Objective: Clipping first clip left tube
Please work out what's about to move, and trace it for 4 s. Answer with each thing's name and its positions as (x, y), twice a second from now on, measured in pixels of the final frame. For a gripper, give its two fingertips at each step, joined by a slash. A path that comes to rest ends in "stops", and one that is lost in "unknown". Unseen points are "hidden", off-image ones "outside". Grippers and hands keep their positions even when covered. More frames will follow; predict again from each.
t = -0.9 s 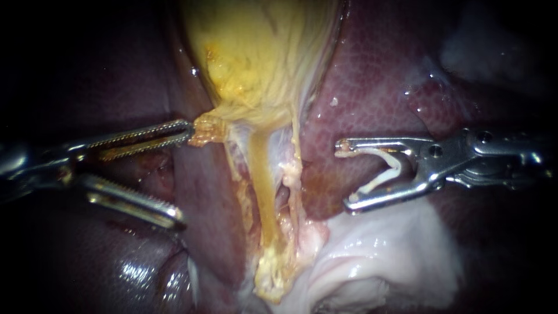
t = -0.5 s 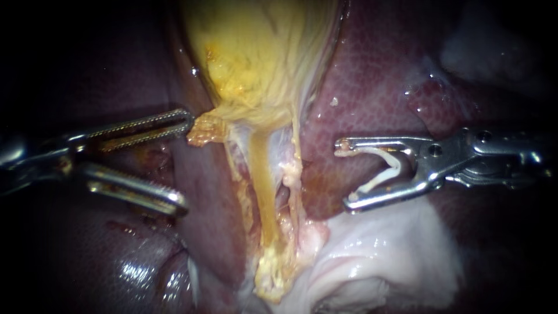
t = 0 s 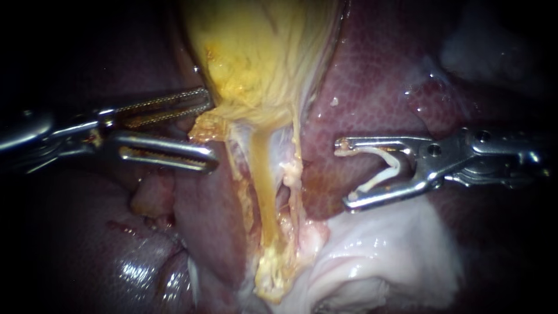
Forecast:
yellow gallbladder: (259, 56) (262, 58) (256, 56) (247, 52) (247, 52) (248, 53) (249, 53) (251, 53) (255, 55)
white surgical clip: (373, 169) (373, 169) (372, 170) (365, 173) (297, 216) (281, 224) (268, 233) (264, 248) (251, 258)
left gripper: (209, 97)/(215, 160) (233, 133)/(235, 140) (217, 132)/(220, 137) (185, 113)/(187, 118) (187, 117)/(190, 121) (190, 119)/(193, 124) (193, 120)/(196, 124) (200, 116)/(202, 120) (214, 118)/(217, 122)
right gripper: (337, 144)/(346, 206) (337, 144)/(346, 206) (335, 145)/(345, 207) (330, 147)/(340, 208) (269, 193)/(274, 248) (259, 201)/(258, 254) (249, 212)/(247, 262) (236, 231)/(247, 281) (220, 242)/(235, 289)

